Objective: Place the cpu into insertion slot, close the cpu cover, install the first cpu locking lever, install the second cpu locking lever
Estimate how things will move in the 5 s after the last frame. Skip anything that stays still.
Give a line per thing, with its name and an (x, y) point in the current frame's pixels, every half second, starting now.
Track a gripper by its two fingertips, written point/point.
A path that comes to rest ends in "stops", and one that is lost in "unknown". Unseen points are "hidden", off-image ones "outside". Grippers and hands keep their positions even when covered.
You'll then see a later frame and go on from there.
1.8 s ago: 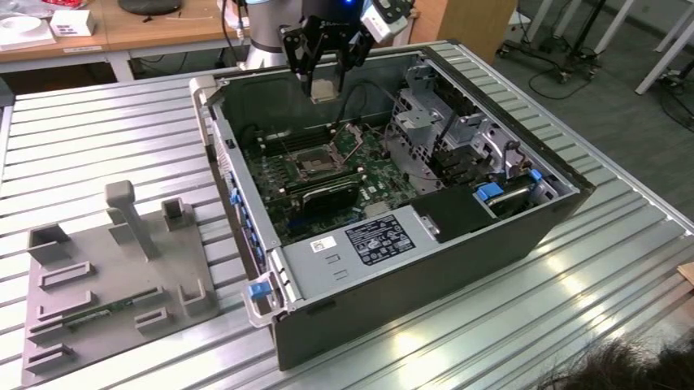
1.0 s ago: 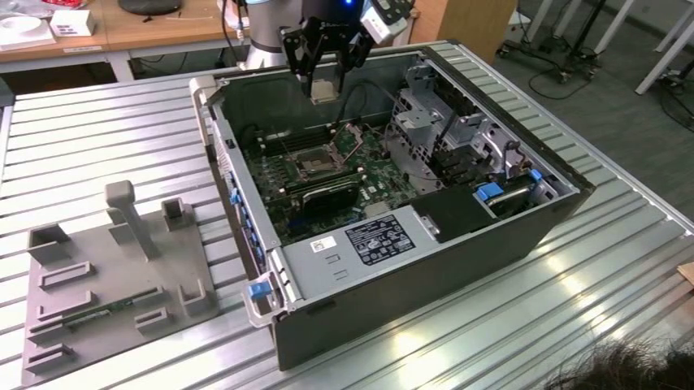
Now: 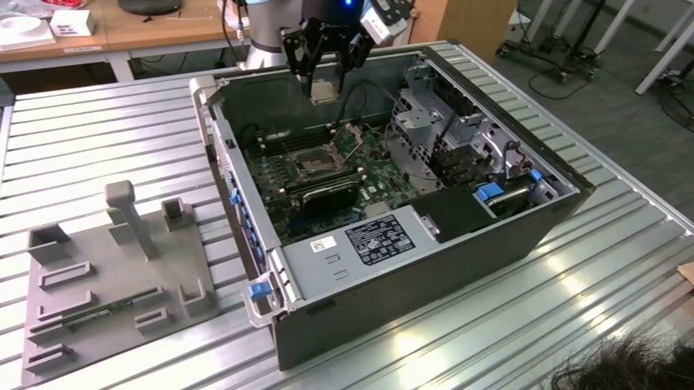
square silver CPU: (323, 92) (323, 92) (323, 92) (323, 93) (323, 94) (322, 94) (322, 97) (322, 101) (322, 103) stops
gripper: (335, 94)/(309, 98) (335, 94)/(309, 99) (335, 95)/(309, 99) (335, 95)/(309, 100) (335, 95)/(309, 100) (335, 96)/(309, 100) (335, 98)/(309, 103) (335, 101)/(309, 106) (334, 105)/(309, 110) stops

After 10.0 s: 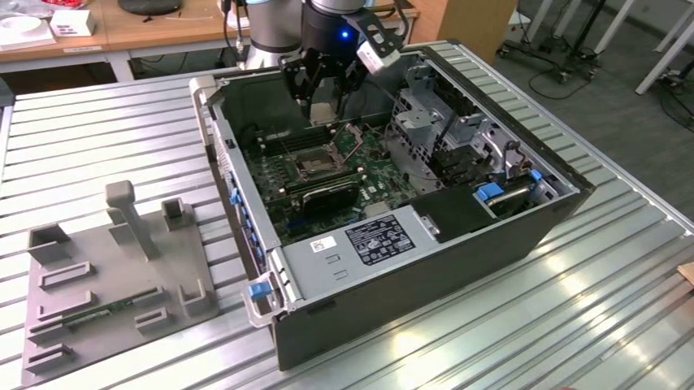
square silver CPU: (321, 113) (321, 114) (321, 117) (321, 122) stops
gripper: (334, 114)/(309, 119) (334, 114)/(309, 119) (333, 117)/(309, 122) (333, 121)/(308, 126) (333, 125)/(308, 131) stops

